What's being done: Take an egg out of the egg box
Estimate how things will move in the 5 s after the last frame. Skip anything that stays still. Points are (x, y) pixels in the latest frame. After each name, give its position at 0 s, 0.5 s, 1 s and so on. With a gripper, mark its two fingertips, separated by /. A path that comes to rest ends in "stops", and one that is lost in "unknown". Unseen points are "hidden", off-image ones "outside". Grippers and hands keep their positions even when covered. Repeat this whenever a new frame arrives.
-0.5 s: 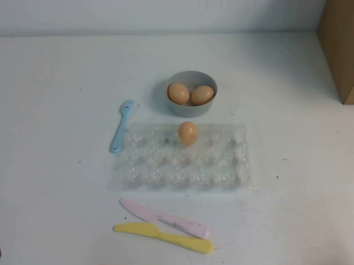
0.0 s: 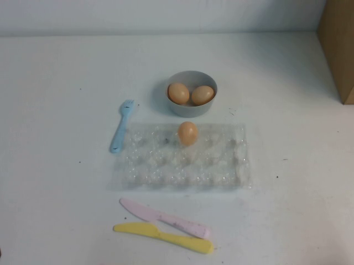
robot's right gripper: outside outside outside outside outside (274, 94)/(281, 79) (206, 107)/(209, 83) (187, 126)/(190, 105) (183, 134)/(186, 114) (182, 140)/(186, 120) (183, 137)/(185, 123)

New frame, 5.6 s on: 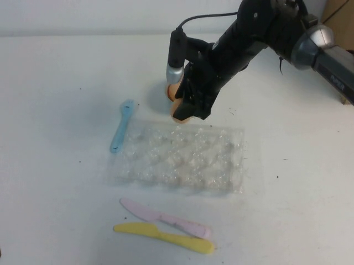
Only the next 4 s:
brown egg: (181, 111) (186, 61) (184, 73) (182, 85) (181, 90) stops
brown egg: (179, 93) (179, 93) (184, 97) (189, 101) (192, 102) stops
robot's right gripper: (178, 116)/(180, 101) (180, 65)/(190, 53) (180, 76)/(192, 61) (192, 27)/(193, 27) outside (322, 28)/(322, 28) outside outside outside

